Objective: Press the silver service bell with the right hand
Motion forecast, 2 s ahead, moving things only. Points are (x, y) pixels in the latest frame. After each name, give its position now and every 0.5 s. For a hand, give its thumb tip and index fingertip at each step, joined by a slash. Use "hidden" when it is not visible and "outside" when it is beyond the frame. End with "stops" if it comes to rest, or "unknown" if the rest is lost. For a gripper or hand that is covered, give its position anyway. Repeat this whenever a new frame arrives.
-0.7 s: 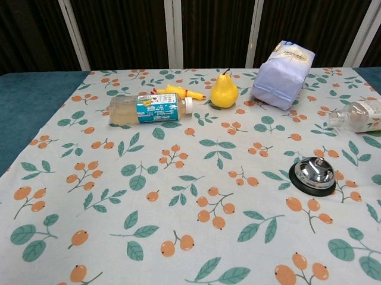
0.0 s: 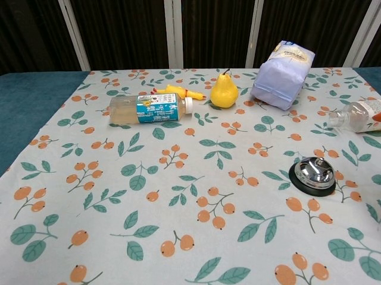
right robot hand: (380, 148)/(373, 118) (374, 169)/(334, 141) (361, 180)/(317, 152) (359, 178)/(316, 152) (362, 188)/(319, 157)

